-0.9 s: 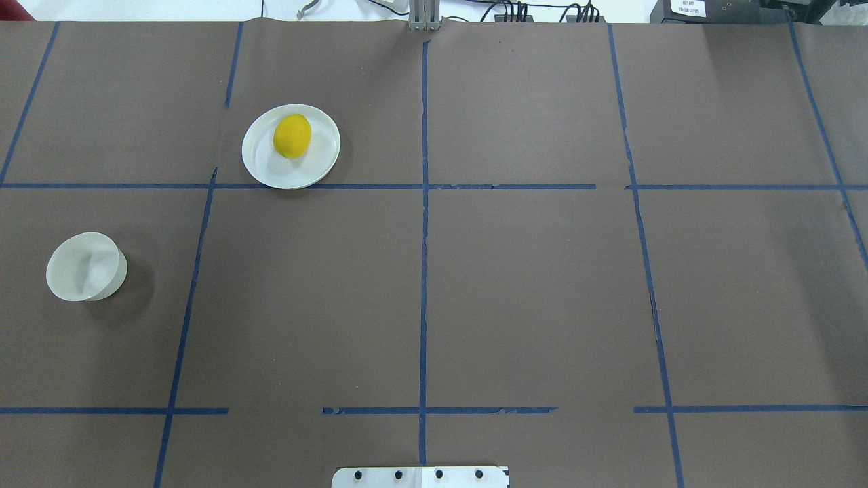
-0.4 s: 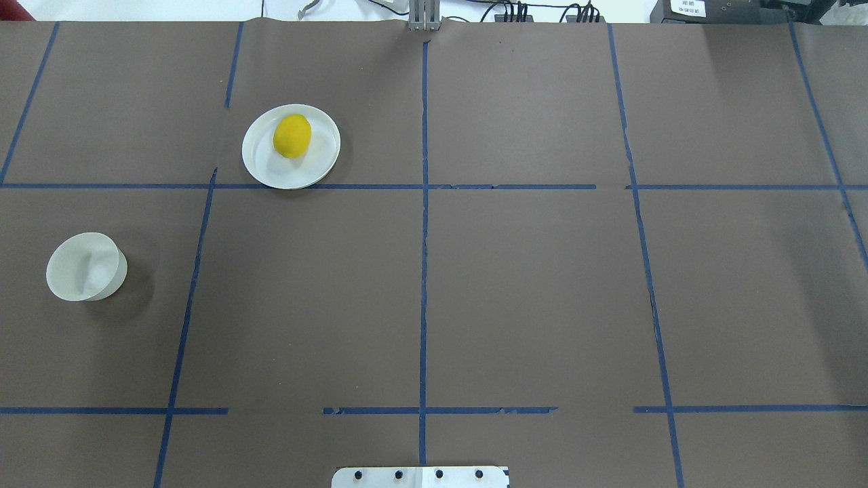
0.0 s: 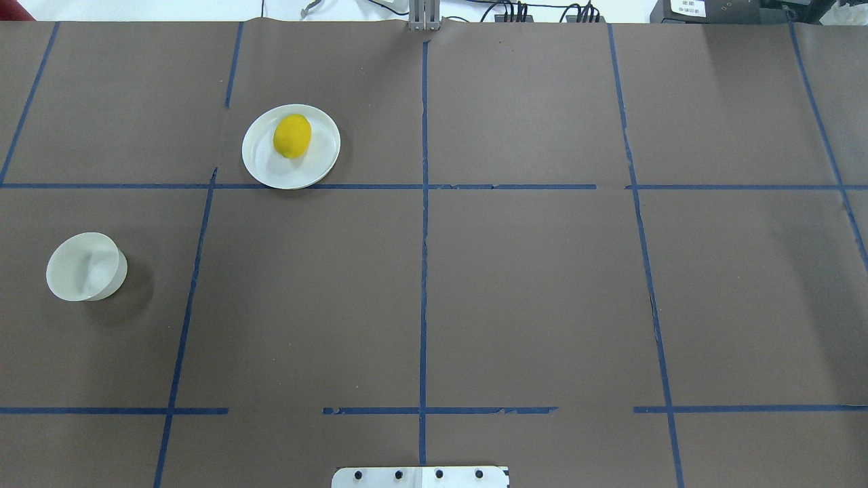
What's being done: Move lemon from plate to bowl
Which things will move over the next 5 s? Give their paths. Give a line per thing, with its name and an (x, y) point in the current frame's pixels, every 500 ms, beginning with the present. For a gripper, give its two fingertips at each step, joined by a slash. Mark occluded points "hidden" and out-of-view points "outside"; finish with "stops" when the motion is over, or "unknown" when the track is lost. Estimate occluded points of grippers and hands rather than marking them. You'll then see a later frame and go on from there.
yellow lemon: (292, 136) (292, 136) (292, 136) (292, 136) (292, 136) (292, 136) (292, 136) (284, 126) (203, 158) (85, 240) (73, 257)
black robot gripper: outside outside (157, 176)/(212, 190) (241, 144)/(292, 156) (261, 132)/(311, 140) (265, 130)/(314, 138) (270, 134)/(317, 142) (265, 123)/(306, 131) (184, 157)/(226, 166) (65, 239)/(110, 248) (52, 252)/(98, 261)

